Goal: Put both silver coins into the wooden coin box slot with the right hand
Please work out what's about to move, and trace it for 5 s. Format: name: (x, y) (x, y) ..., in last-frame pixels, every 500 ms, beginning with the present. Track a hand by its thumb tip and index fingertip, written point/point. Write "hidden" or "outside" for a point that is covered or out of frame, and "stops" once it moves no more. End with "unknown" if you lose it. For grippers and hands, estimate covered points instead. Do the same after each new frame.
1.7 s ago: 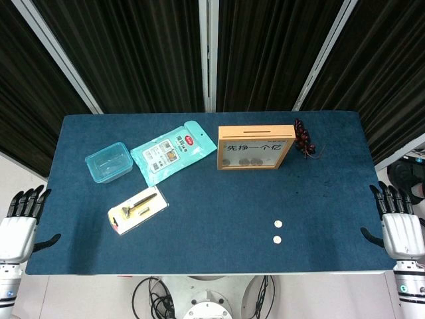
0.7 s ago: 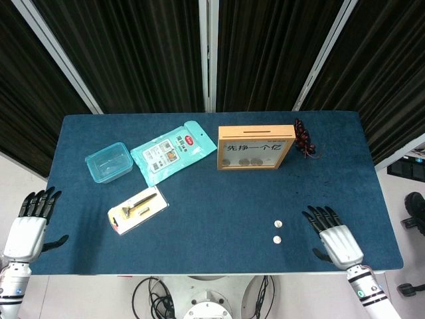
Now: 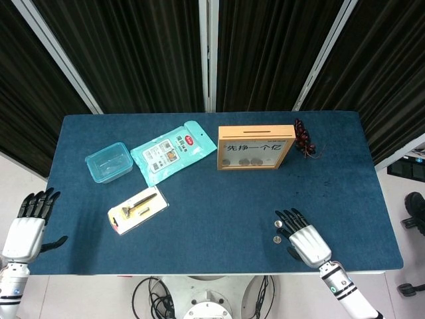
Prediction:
right robot hand: (288, 248)/(277, 231) (284, 249)/(273, 232) (283, 249)/(271, 232) (283, 248)/(273, 235) (283, 247)/(274, 235) (283, 247)/(274, 236) (281, 245)/(274, 236) (280, 244)/(275, 237) stops

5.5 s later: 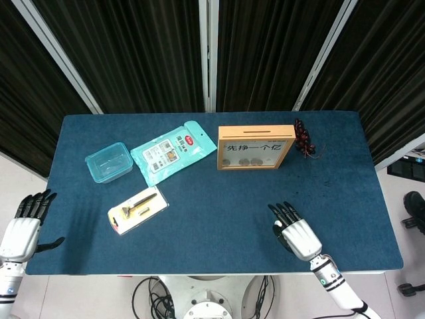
silver coin: (279, 237) (288, 198) (287, 141) (278, 125) (271, 128) (266, 130) (262, 130) (262, 134) (250, 161) stops
right robot hand: (279, 239)/(276, 234) (290, 200)/(288, 196) (289, 143)/(287, 139) (280, 126)/(278, 122) (273, 130)/(271, 126) (268, 131)/(266, 128) (264, 132)/(262, 128) (264, 133)/(262, 128) (266, 130)/(261, 100) (278, 176)/(258, 150) (291, 223)/(275, 201)

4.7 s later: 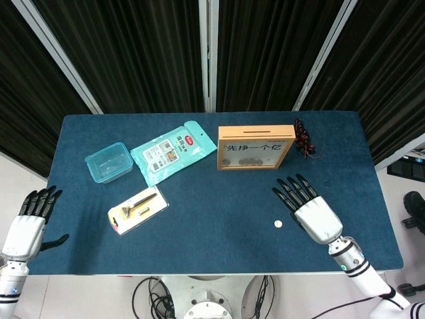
right robot hand: (292, 213)/(273, 189) (291, 229)/(276, 209) (290, 232)/(276, 212) (287, 233)/(276, 218) (285, 232)/(276, 219) (284, 231)/(276, 219) (284, 230)/(276, 220) (283, 229)/(278, 223) stops

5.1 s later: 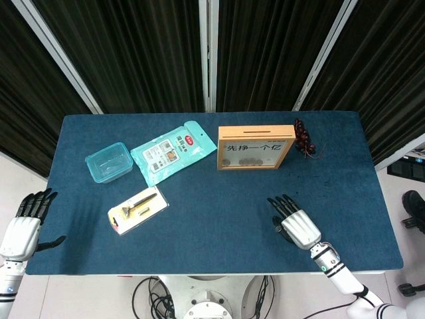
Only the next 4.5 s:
silver coin: (278, 229) (278, 230) (279, 215) (283, 156) (273, 132) (263, 127) (263, 130) (262, 134) (255, 154) (252, 161)
right robot hand: (280, 231)/(276, 225) (280, 231)/(277, 227) (281, 216)/(278, 212) (285, 159)/(284, 154) (274, 134)/(274, 130) (264, 129)/(263, 124) (265, 132)/(264, 128) (264, 132)/(264, 126) (265, 131)/(265, 118) (268, 132)/(267, 104)

